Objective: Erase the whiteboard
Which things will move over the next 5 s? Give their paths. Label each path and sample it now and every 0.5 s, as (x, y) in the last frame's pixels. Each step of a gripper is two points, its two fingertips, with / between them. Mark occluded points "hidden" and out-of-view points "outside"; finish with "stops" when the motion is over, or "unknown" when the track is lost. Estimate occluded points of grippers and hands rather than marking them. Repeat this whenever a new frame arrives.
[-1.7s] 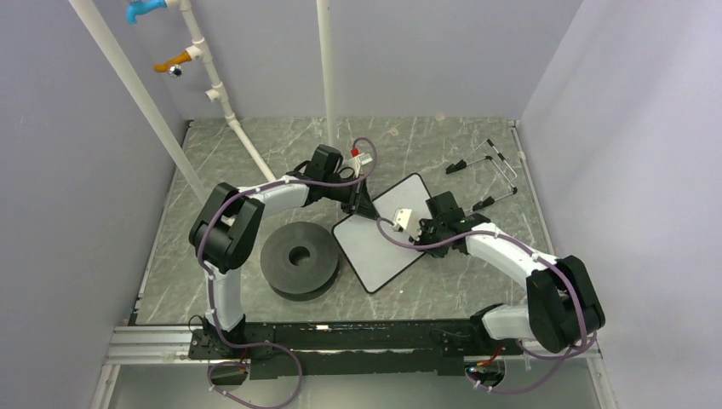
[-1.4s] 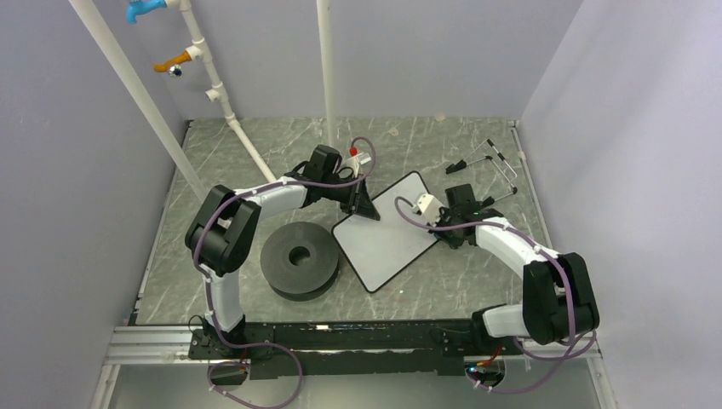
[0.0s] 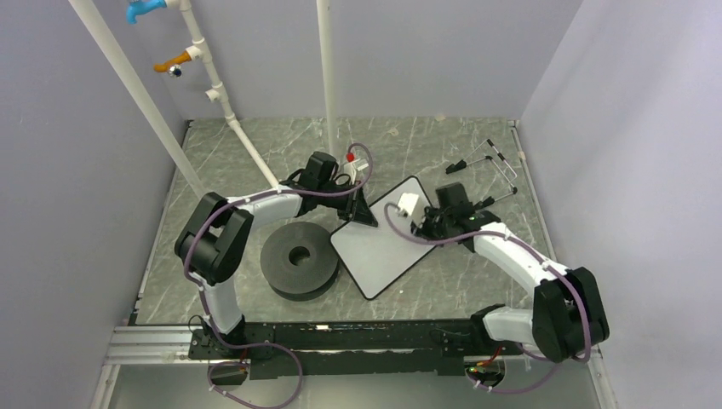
whiteboard with black rim: (390, 237) (390, 237) (391, 238) (394, 239) (394, 240) (394, 242) (395, 240) (396, 228) (398, 222) (400, 216) (404, 209)
blue eraser: hidden hidden (422, 223) (411, 225) (434, 205) (415, 206) (410, 204) (420, 218) (419, 228) (396, 237) (393, 217)
robot's left gripper: (377, 224)/(377, 224) (377, 224)/(377, 224) (379, 223)/(379, 223) (379, 225)/(379, 225) (380, 226)/(380, 226) (382, 224)/(382, 224) (384, 226)/(385, 226) (383, 218)/(383, 218) (382, 209)/(382, 209) (384, 203)/(384, 203) (387, 197)/(388, 197)
robot's right gripper: (425, 234)/(426, 232) (398, 240)/(398, 238) (427, 217)/(428, 215) (415, 224)/(416, 222) (417, 217)/(419, 215) (421, 204)/(423, 203) (418, 199)/(419, 198) (412, 247)/(413, 245) (442, 215)/(444, 213) (395, 240)/(396, 238) (401, 213)/(402, 211)

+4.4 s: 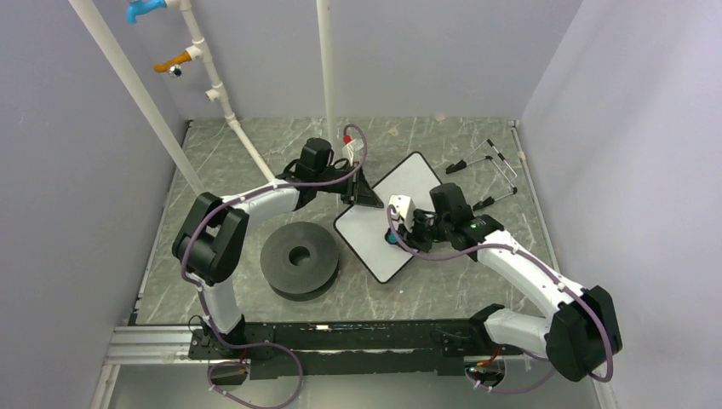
whiteboard with black rim: (399, 217) (404, 208) (403, 215) (400, 219) (398, 223) (402, 216) (398, 210) (381, 202) (377, 204) (381, 216) (385, 226)
blue eraser: (397, 240) (386, 219) (445, 198) (432, 191) (418, 187) (400, 239) (435, 211) (430, 251) (427, 258) (424, 252) (424, 246)
robot's left gripper: (383, 205)/(383, 205) (388, 197)/(388, 197) (386, 202)/(387, 202) (386, 207)/(387, 206) (385, 210)/(385, 210) (384, 204)/(384, 204) (381, 198)/(381, 198) (366, 193)/(366, 193) (364, 197)/(364, 197) (368, 206)/(369, 206) (374, 214)/(374, 214)
robot's right gripper: (398, 241)/(399, 239) (388, 222)/(389, 220) (443, 196)/(445, 194) (425, 177)/(426, 176) (421, 185)/(422, 184) (405, 242)/(405, 240) (434, 212)/(435, 210) (434, 264)/(436, 256) (430, 282)/(433, 255) (426, 279)/(429, 250) (419, 269)/(425, 241)

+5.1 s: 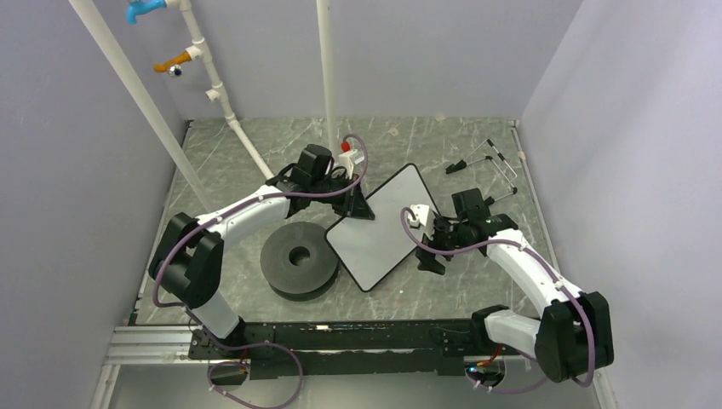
whiteboard with black rim: (386, 227) (384, 224) (377, 246) (375, 246) (385, 244) (420, 219) (463, 185) (500, 155) (496, 156) (497, 159) (499, 164)
robot's left gripper: (373, 216)/(374, 216) (370, 213)/(371, 213) (369, 233)/(369, 234) (368, 234)/(368, 234) (371, 228)/(372, 236) (356, 181)/(368, 211) (319, 203)/(339, 229) stops
robot's right gripper: (419, 267)/(424, 239) (421, 247)/(422, 213) (417, 217)/(419, 182) (407, 232)/(406, 223) (411, 232)/(411, 230) (444, 220)/(444, 219) (491, 178)/(493, 178) (519, 164)/(521, 164) (516, 169)/(517, 169) (515, 171)/(516, 171) (515, 170)/(535, 166)

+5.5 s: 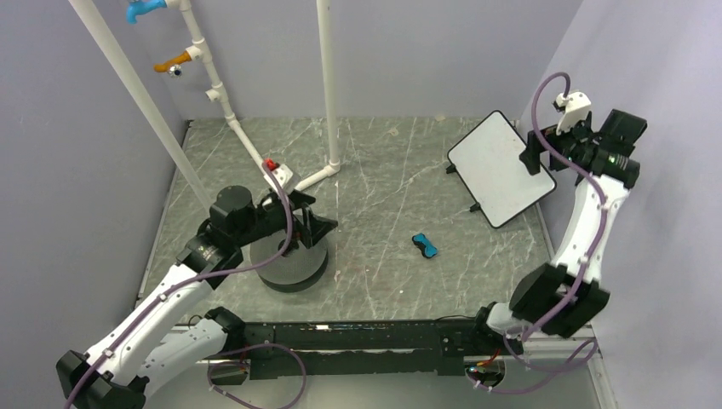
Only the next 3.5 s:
robot's left gripper: (314, 199)/(336, 220) (276, 180)/(305, 195) (273, 191)/(302, 209) (269, 194)/(299, 211) stops
robot's right gripper: (521, 155)/(555, 144) (499, 178)/(536, 177) (509, 171)/(544, 179) (505, 173)/(538, 181) (498, 176)/(530, 183) (490, 182)/(519, 188) stops

